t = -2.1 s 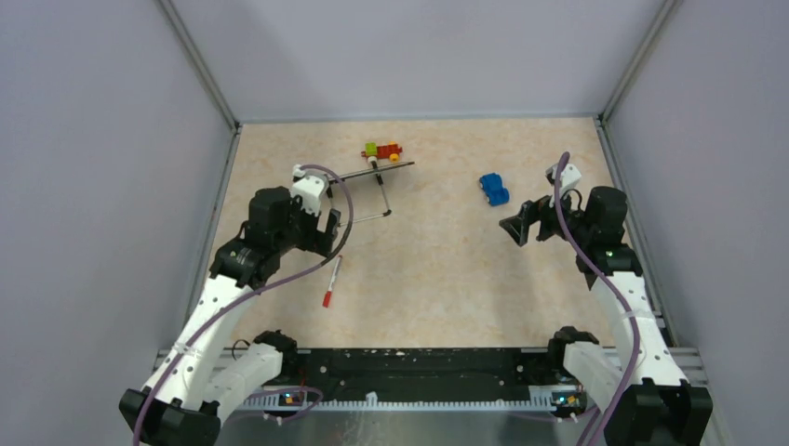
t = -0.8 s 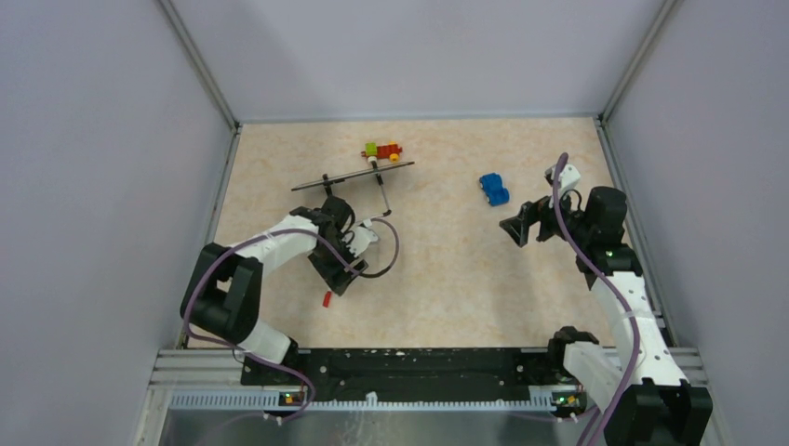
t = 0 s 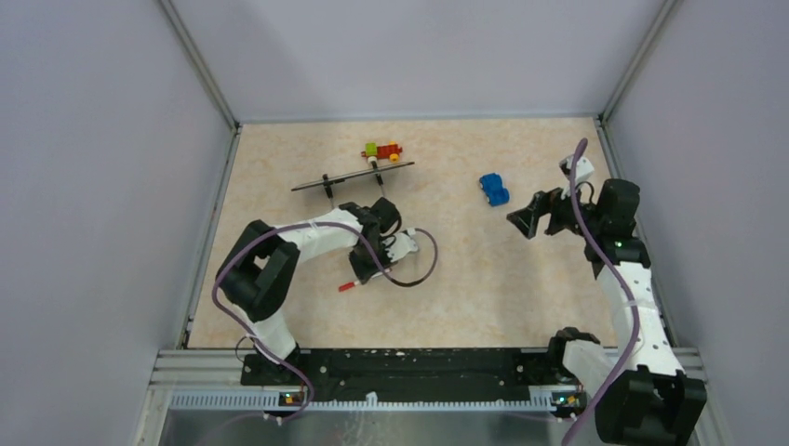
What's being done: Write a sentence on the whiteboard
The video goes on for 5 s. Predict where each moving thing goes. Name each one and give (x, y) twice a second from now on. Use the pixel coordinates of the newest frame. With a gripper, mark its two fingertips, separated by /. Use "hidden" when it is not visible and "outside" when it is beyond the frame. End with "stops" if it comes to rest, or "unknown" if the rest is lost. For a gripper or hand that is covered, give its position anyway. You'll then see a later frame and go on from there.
white marker pen: (366, 278) (418, 267) (469, 255) (491, 250) stops
red marker cap: (346, 286) (397, 270) (448, 253) (470, 246) stops
black-framed whiteboard with stand: (354, 179) (354, 179) (354, 179) (354, 179) (354, 179) (354, 179) (353, 179) (346, 180) (326, 184) (320, 185) (315, 187)
robot's left gripper: (365, 282)/(365, 282) (470, 244)/(470, 244) (486, 249)/(486, 249) (490, 238)/(489, 257) (448, 209)/(459, 230) (389, 201)/(396, 209) (391, 204)/(393, 208) (382, 204)/(384, 207) (355, 224)/(356, 226) (333, 242)/(334, 244) (395, 263)/(397, 278)
robot's right gripper: (509, 214)/(536, 202) (553, 190)/(583, 191) (562, 186)/(588, 189) (560, 187)/(585, 189) (559, 189)/(584, 191) stops

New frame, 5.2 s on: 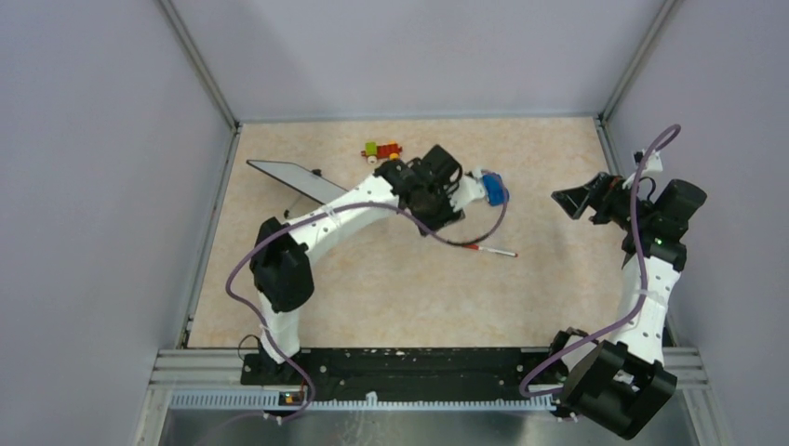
black-framed whiteboard with stand: (312, 187) (312, 187) (312, 187) (313, 188) (313, 198) (331, 211) (365, 233) (383, 248) (398, 259) stops
robot's left gripper: (426, 214)/(434, 232) (353, 163)/(369, 173) (350, 180)/(366, 189) (363, 195)/(369, 198) (363, 216)/(366, 218) (375, 238)/(377, 241) (403, 273)/(403, 277) (410, 296)/(409, 300) (413, 312)/(411, 316) (413, 310)/(411, 313) (417, 306)/(413, 311)

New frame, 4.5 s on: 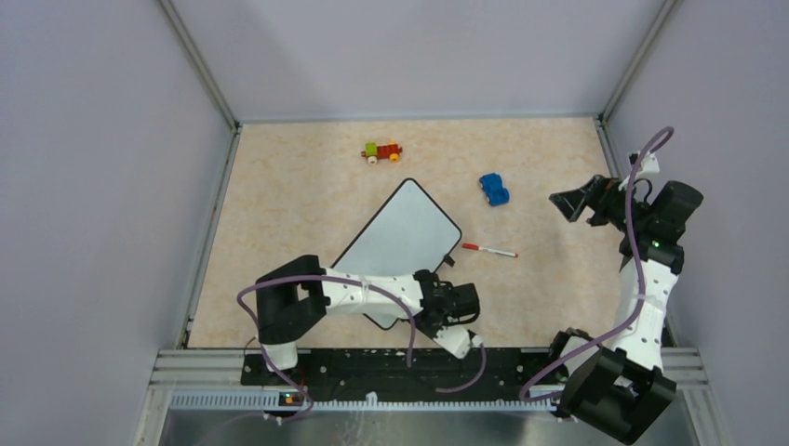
white marker pen: (491, 250) (491, 250) (491, 250) (491, 250) (491, 250) (491, 250) (491, 250) (492, 249) (499, 235) (489, 217) (462, 227)
red marker cap: (470, 246) (470, 246) (470, 246) (470, 246) (470, 246) (470, 246) (470, 246) (472, 243) (481, 225) (471, 204) (443, 215)
robot's left gripper: (414, 308)/(412, 312) (417, 306)/(413, 311) (429, 295)/(410, 324) (443, 276)/(434, 313) (396, 182)/(415, 209) (362, 165)/(385, 185) (362, 169)/(385, 187) (360, 168)/(382, 184) (366, 169)/(386, 185) (391, 172)/(403, 188) (425, 212)/(431, 220)
robot's right gripper: (552, 195)/(578, 194) (552, 195)/(578, 194) (551, 196)/(577, 195) (551, 193)/(575, 189) (518, 229)/(536, 214) (504, 255)/(515, 240) (501, 256)/(506, 247) (502, 250)/(502, 250) (507, 252)/(507, 251) (499, 226)/(499, 225) (470, 235)/(470, 235)

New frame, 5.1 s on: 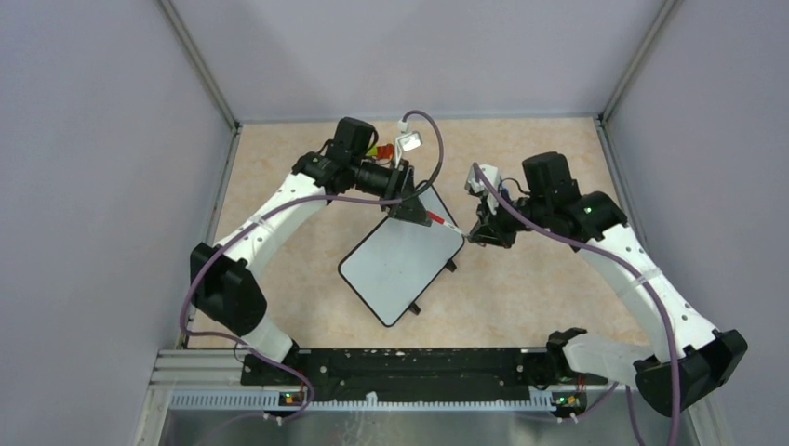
white marker pen: (455, 229) (457, 235) (457, 237) (440, 217) (435, 189) (438, 183) (444, 186) (444, 185) (449, 183) (465, 178) (477, 194)
red marker cap: (435, 218) (436, 225) (435, 228) (416, 212) (406, 188) (409, 184) (414, 186) (415, 186) (402, 180) (364, 162) hidden
robot's left gripper: (427, 215)/(431, 221) (435, 224)/(437, 229) (438, 229)/(439, 230) (416, 215)/(416, 216) (408, 189)/(407, 190) (416, 187)/(415, 188) (422, 187)/(421, 188) (423, 186)/(422, 187) (421, 186)/(420, 187) (375, 167)/(375, 168) (329, 177)/(331, 177)
robot's right gripper: (469, 236)/(469, 236) (468, 240)/(468, 239) (466, 241)/(466, 240) (459, 214)/(474, 194) (447, 190)/(450, 177) (438, 193)/(439, 186) (431, 190)/(432, 187) (431, 187)/(432, 184) (434, 185)/(434, 184) (463, 169)/(464, 169) (477, 198)/(478, 197)

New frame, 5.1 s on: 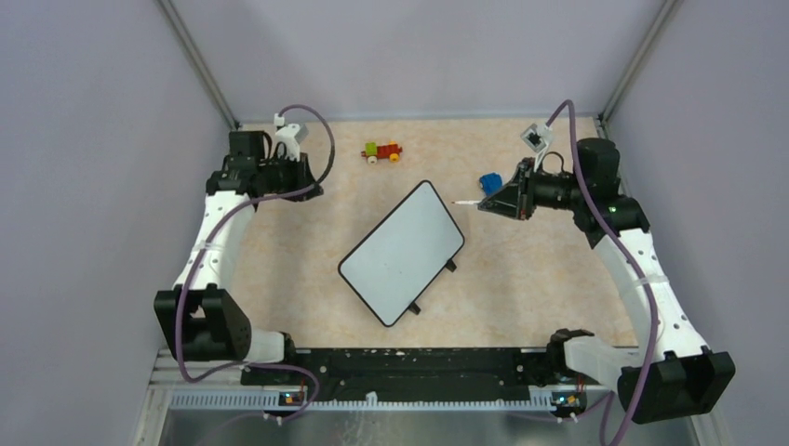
white marker pen: (480, 203) (483, 218) (483, 218) (483, 218) (485, 221) (482, 217) (463, 206) (445, 212) (439, 232) (426, 243) (408, 245)
robot's left gripper: (319, 190)/(322, 190) (301, 239)/(304, 240) (309, 253)/(311, 254) (309, 253)/(313, 255) (305, 249)/(317, 256) (313, 243)/(335, 255) (299, 193)/(323, 203) (349, 195)/(356, 202) (388, 227)/(393, 232) (397, 227)/(398, 227) (400, 223)/(403, 226)
robot's right gripper: (480, 203)/(481, 202) (481, 219)/(482, 218) (482, 220)/(482, 219) (482, 220)/(482, 219) (482, 224)/(483, 223) (482, 220)/(482, 219) (463, 205)/(463, 204) (442, 205)/(442, 204) (442, 238)/(442, 236) (415, 246)/(415, 244) (403, 248)/(403, 245)

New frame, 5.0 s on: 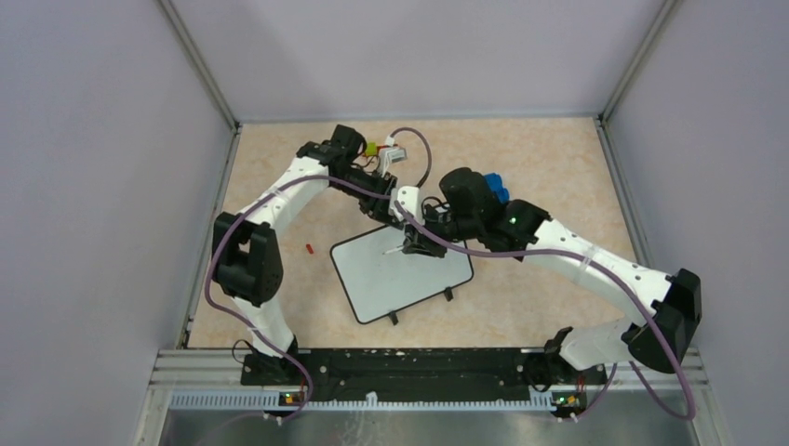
white marker pen: (407, 245) (401, 257) (396, 262) (388, 268) (375, 265) (368, 257) (367, 258) (368, 263) (369, 268) (370, 267) (370, 259)
robot's left gripper: (399, 222)/(403, 226) (388, 235)/(391, 238) (388, 241)/(388, 241) (379, 228)/(384, 232) (379, 235)/(380, 236) stops
robot's right gripper: (403, 248)/(403, 246) (390, 267)/(390, 265) (389, 268)/(389, 265) (386, 268)/(386, 265) (369, 266)/(370, 264) (360, 257)/(361, 254) (357, 259)/(357, 257) (358, 260)/(359, 258) (365, 274)/(365, 272) (362, 270)/(362, 268) (362, 262)/(362, 260)

